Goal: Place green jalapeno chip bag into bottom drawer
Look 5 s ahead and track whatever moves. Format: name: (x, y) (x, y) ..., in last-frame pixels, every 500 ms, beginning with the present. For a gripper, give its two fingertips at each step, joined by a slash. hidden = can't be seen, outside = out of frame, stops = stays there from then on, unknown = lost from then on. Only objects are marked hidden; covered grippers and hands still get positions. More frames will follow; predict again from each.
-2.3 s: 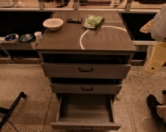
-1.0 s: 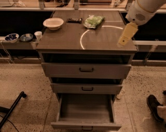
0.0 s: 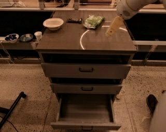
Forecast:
green jalapeno chip bag: (93, 22) (93, 22) (93, 22) (93, 22) (93, 22) (90, 22) (89, 19) (92, 17) (95, 13) (96, 18) (91, 36)
robot gripper: (107, 35)/(116, 10) (99, 30)/(108, 11) (93, 25)/(102, 12) (88, 22)/(97, 13) (85, 24)/(93, 16) (85, 26)/(90, 20) (89, 24)/(91, 20) (93, 20)/(95, 17) (99, 16)/(100, 13) (102, 19)/(103, 16) (100, 36)/(101, 32)

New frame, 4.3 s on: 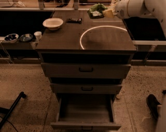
green jalapeno chip bag: (97, 11) (93, 30) (90, 39) (89, 47) (88, 59) (87, 71) (89, 86) (91, 97) (93, 101) (93, 105) (94, 109)
robot gripper: (103, 13)/(104, 11) (100, 31)/(102, 27) (99, 41)/(100, 36) (98, 49)/(99, 45) (99, 62)/(98, 58) (98, 71)/(97, 66) (97, 83)/(96, 79) (97, 94)/(96, 90) (98, 99)/(97, 95) (98, 103)/(97, 100) (99, 107)/(98, 104)

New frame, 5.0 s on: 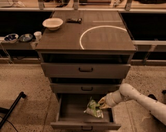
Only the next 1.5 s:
green jalapeno chip bag: (94, 109) (91, 111) (89, 112) (87, 113)
robot gripper: (99, 107)/(98, 104) (96, 109)/(95, 106) (93, 111)/(93, 108) (92, 113)/(92, 110)

